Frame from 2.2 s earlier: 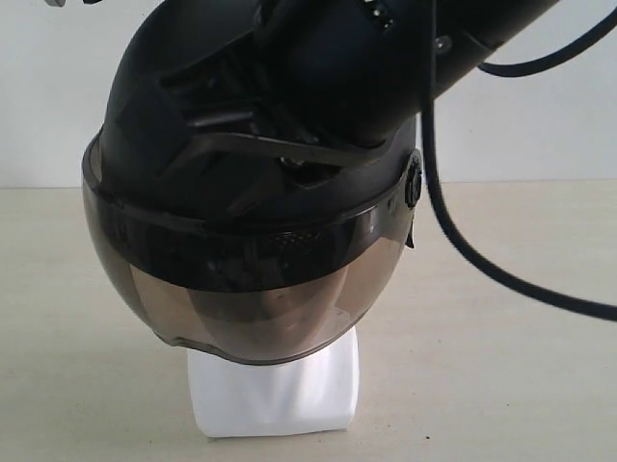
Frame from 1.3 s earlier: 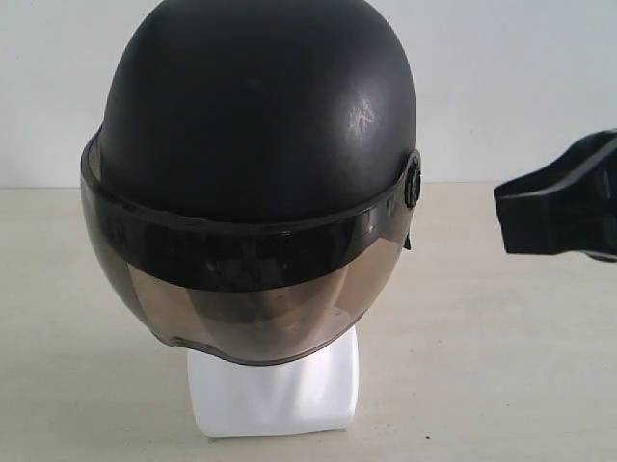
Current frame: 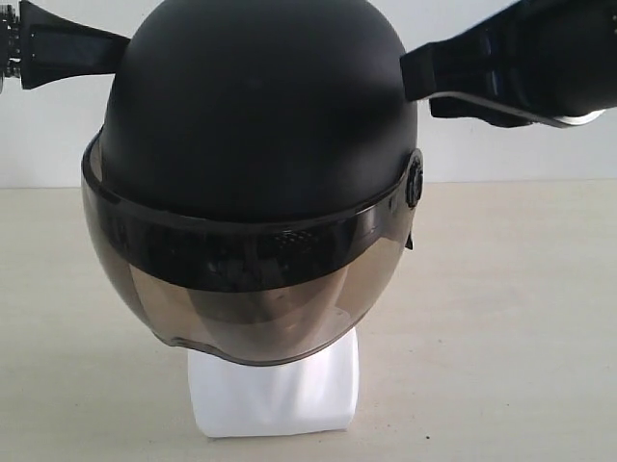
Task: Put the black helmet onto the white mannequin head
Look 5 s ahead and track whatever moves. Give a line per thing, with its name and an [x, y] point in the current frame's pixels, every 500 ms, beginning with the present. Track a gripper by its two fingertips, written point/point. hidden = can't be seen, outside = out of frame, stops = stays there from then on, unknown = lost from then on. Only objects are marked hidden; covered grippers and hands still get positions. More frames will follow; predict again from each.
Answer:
left gripper: [127, 58]/[127, 53] [124, 53]/[124, 48] [118, 77]/[118, 72] [112, 95]/[112, 89] [109, 117]/[109, 110] [107, 124]/[107, 117] [85, 86]/[85, 79] outside outside outside outside
right gripper: [405, 73]/[407, 83] [393, 55]/[396, 64] [396, 60]/[399, 70] [399, 55]/[402, 65] [393, 58]/[396, 68] [385, 66]/[388, 76] [456, 20]/[458, 31] outside outside outside outside

